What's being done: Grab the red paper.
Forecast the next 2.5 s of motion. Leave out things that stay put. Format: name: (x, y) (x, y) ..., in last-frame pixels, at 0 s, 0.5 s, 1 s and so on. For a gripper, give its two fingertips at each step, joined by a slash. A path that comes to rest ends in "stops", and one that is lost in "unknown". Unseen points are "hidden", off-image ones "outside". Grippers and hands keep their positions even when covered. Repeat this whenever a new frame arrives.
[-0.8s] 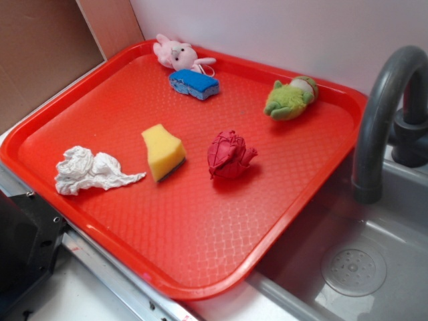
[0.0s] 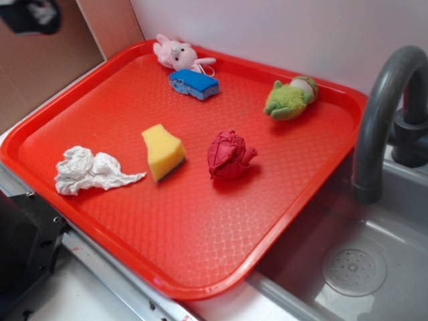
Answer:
black robot gripper: outside outside (186, 132)/(233, 125) (200, 150)/(245, 145) (215, 166)/(257, 164) (210, 168)/(254, 166)

